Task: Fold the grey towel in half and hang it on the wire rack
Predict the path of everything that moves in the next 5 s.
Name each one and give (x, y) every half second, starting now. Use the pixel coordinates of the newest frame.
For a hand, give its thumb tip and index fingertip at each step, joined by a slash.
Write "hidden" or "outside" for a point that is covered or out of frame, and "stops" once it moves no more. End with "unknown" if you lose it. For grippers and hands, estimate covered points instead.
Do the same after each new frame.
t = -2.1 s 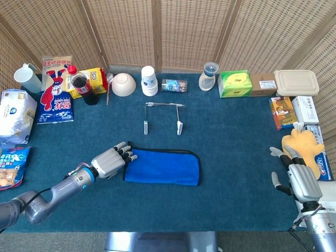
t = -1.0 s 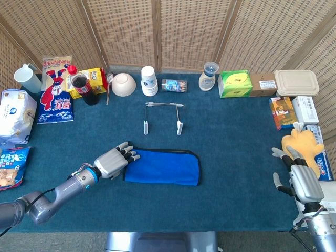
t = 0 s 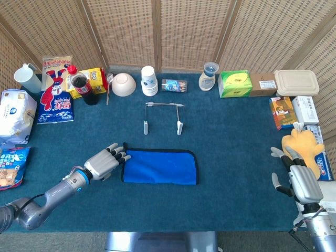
left robot hand: (110, 174)/(130, 156) (116, 171)/(136, 155) (117, 169)/(137, 155) (122, 168)/(141, 155) (125, 168)/(144, 156) (127, 167)/(146, 155) (132, 165)/(151, 153) (130, 164)/(149, 152) (133, 165)/(147, 159) (138, 166)/(145, 161) (138, 157)/(143, 151)
right robot hand: (274, 173)/(271, 154) (275, 174)/(272, 154) (275, 173)/(273, 154) (276, 174)/(274, 154) (277, 175)/(276, 155) (278, 175)/(277, 155) (280, 175)/(279, 155) (280, 175)/(279, 155) (282, 175)/(281, 156) stops

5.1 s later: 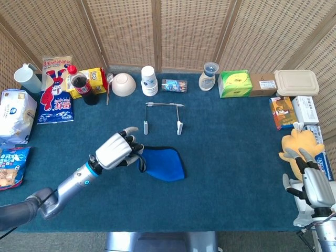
blue towel with black trim: (155, 161) (129, 142) (139, 128) (151, 110) (156, 105) (160, 97) (162, 96) (164, 98) (164, 108) (164, 114) (164, 114)
left robot hand: (138, 155)/(142, 149) (135, 134)/(138, 124) (142, 115)/(143, 104) (153, 99)/(155, 88) (158, 87)/(158, 75) (162, 76)/(161, 64) (164, 73)/(164, 62) (167, 72)/(168, 60) (172, 74)/(177, 51) (163, 85)/(171, 53) (146, 100)/(154, 67)
right robot hand: (285, 174)/(284, 155) (287, 176)/(287, 157) (290, 178)/(290, 159) (291, 179)/(291, 161) (295, 183)/(297, 163) (302, 184)/(304, 165) (306, 185)/(307, 166) (309, 186)/(311, 167) (312, 187)/(314, 168) (309, 185)/(312, 165) (303, 180)/(306, 158)

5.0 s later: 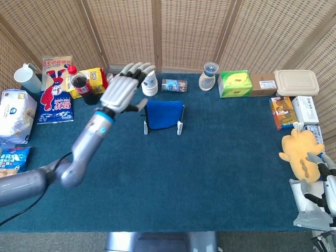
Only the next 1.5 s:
left robot hand: (146, 100)/(154, 67) (94, 141)/(99, 108) (43, 180)/(41, 148) (15, 204)/(9, 173)
right robot hand: (303, 180)/(306, 158) (299, 178)/(302, 151) (291, 176)/(292, 150) (284, 176)/(282, 151)

